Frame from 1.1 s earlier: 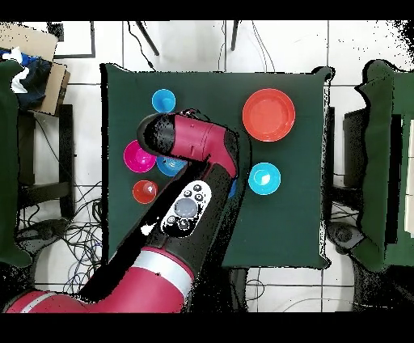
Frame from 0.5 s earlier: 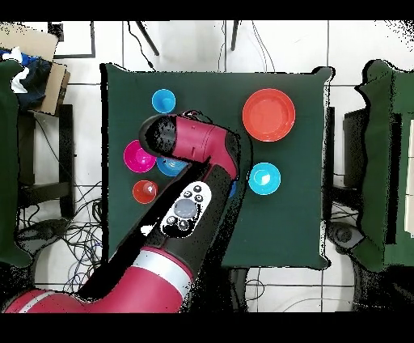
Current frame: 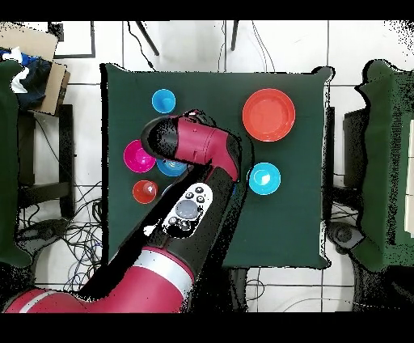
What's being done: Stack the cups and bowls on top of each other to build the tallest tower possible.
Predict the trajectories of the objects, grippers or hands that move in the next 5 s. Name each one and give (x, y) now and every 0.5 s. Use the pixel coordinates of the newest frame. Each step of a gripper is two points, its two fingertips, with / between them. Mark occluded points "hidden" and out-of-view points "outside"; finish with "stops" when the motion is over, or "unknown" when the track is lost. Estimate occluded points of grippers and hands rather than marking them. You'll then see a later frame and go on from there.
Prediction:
gripper: (210, 119)/(219, 129) (210, 118)/(218, 128) (210, 114)/(218, 125) (217, 113)/(225, 123) (218, 115)/(226, 125) (217, 116)/(225, 127) (213, 115)/(220, 126) (214, 111)/(221, 123) (214, 115)/(221, 126) (215, 122)/(222, 133) (216, 124)/(222, 135)

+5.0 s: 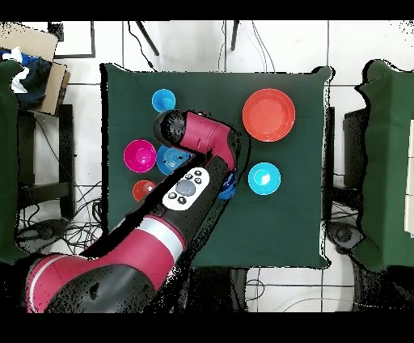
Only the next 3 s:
gripper: (215, 124)/(221, 135) (211, 123)/(216, 134) (200, 127)/(205, 139) (200, 127)/(205, 139) (201, 129)/(206, 142) (209, 124)/(214, 136) (219, 118)/(224, 130)

